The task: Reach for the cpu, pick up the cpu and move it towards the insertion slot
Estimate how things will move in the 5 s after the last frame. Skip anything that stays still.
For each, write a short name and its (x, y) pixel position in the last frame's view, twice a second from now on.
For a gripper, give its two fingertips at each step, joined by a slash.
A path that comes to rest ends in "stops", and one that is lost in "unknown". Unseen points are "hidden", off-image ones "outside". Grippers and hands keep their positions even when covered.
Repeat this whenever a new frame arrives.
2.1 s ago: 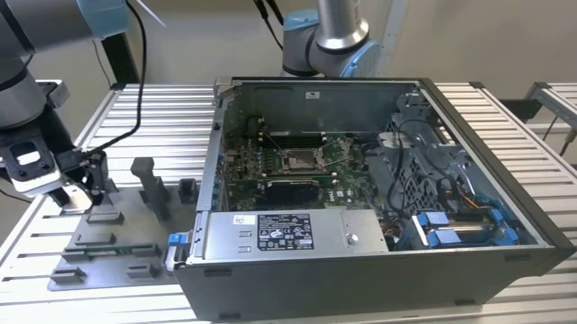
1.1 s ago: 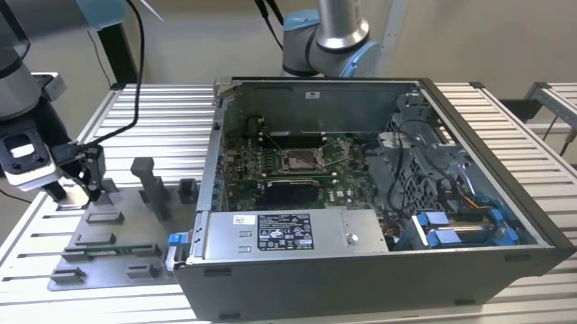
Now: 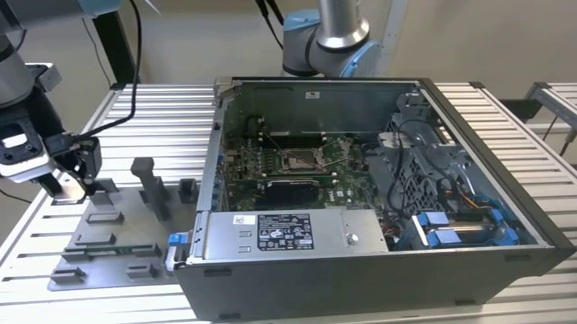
silver square CPU chip: (69, 190) (67, 187) (65, 184) (62, 181) (61, 179) (60, 177) (60, 177) (58, 175) (56, 173) (54, 170) (50, 166)
gripper: (73, 191)/(73, 191) (71, 189)/(71, 189) (69, 185)/(69, 185) (67, 182)/(67, 182) (64, 179)/(64, 179) (64, 178)/(64, 178) (64, 178)/(64, 178) (63, 176)/(63, 176) (61, 174)/(61, 174) (59, 171)/(59, 171) (56, 167)/(56, 167)

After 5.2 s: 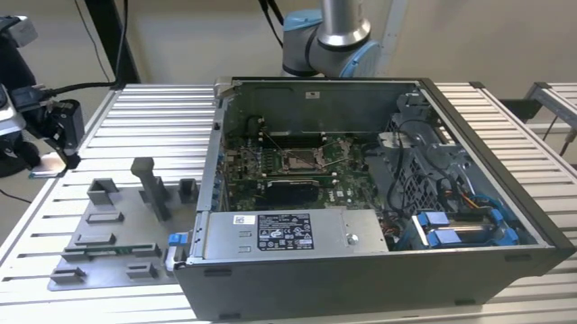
silver square CPU chip: (49, 164) (45, 159) (41, 155) (38, 152) (36, 150) (34, 148) (33, 145) (32, 144) (32, 144) (32, 144) (38, 143)
gripper: (55, 165)/(55, 165) (52, 160)/(52, 160) (49, 156)/(49, 156) (46, 152)/(46, 152) (43, 148)/(43, 148) (42, 146)/(42, 146) (41, 145)/(41, 145) (41, 145)/(41, 145) (41, 145)/(41, 145) (42, 144)/(42, 144) (47, 144)/(47, 144)

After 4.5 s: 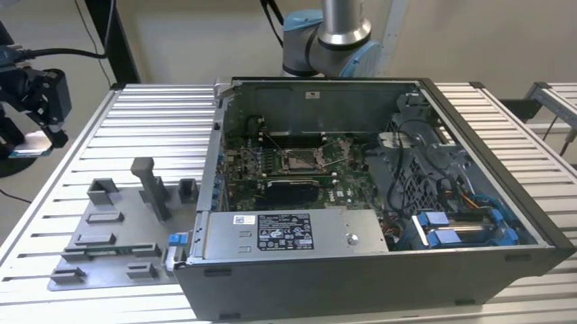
silver square CPU chip: (32, 144) (38, 143) (44, 143) (50, 143) (57, 142) (66, 142) (71, 141) (77, 140) (82, 138) (90, 138) (100, 138)
gripper: (42, 144)/(42, 144) (47, 144)/(47, 144) (53, 144)/(53, 144) (58, 144)/(58, 144) (66, 144)/(66, 144) (75, 144)/(75, 144) (81, 144)/(81, 144) (85, 142)/(85, 142) (90, 140)/(90, 140) (98, 140)/(98, 140) (108, 140)/(108, 140)

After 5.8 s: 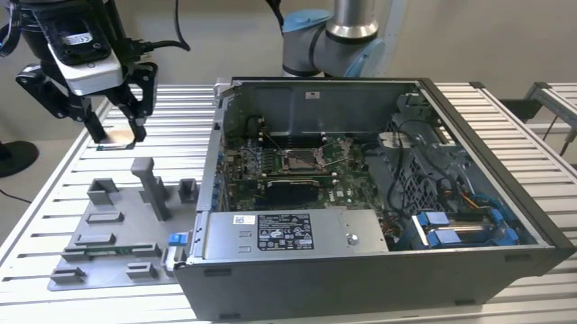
silver square CPU chip: (116, 138) (126, 137) (136, 136) (146, 136) (157, 135) (166, 134) (175, 134) (183, 134) (191, 134) (200, 133) (211, 133)
gripper: (125, 140)/(125, 140) (135, 140)/(135, 140) (145, 140)/(145, 140) (154, 139)/(154, 139) (163, 139)/(163, 139) (173, 139)/(173, 139) (181, 138)/(181, 138) (189, 138)/(189, 138) (196, 138)/(196, 138) (205, 138)/(205, 138) (215, 137)/(215, 137)

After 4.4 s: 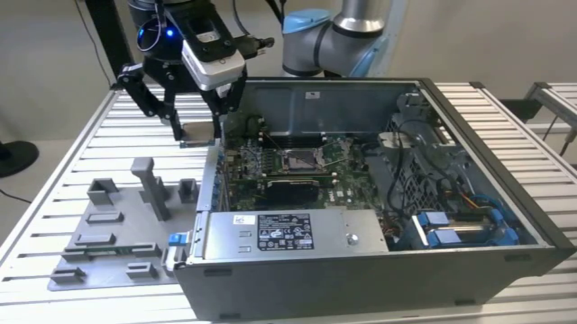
silver square CPU chip: (197, 133) (208, 133) (219, 132) (228, 132) (236, 131) (248, 131) (259, 131) (271, 131) (277, 131) (279, 131) (282, 130)
gripper: (203, 138)/(203, 138) (213, 137)/(213, 137) (222, 137)/(222, 137) (231, 137)/(231, 137) (240, 136)/(240, 136) (250, 136)/(250, 136) (261, 136)/(261, 136) (276, 135)/(276, 135) (280, 135)/(280, 135) (281, 135)/(281, 135) (286, 135)/(286, 135)

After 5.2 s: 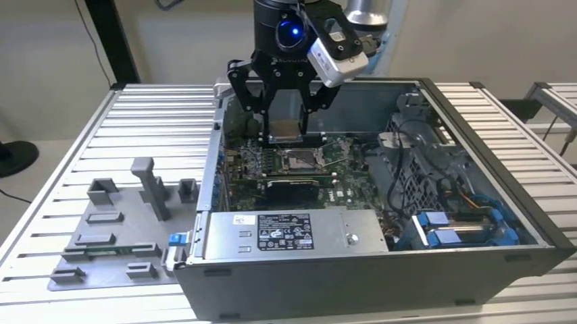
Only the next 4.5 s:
silver square CPU chip: (284, 130) (293, 130) (296, 130) (299, 130) (299, 129) (299, 129) (298, 126) (298, 121) (298, 118) (298, 115)
gripper: (288, 135)/(288, 135) (294, 135)/(294, 135) (298, 135)/(298, 135) (300, 135)/(300, 135) (300, 134)/(300, 134) (300, 134)/(300, 134) (300, 132)/(300, 132) (299, 127)/(299, 127) (298, 123)/(298, 123) (298, 121)/(298, 121)

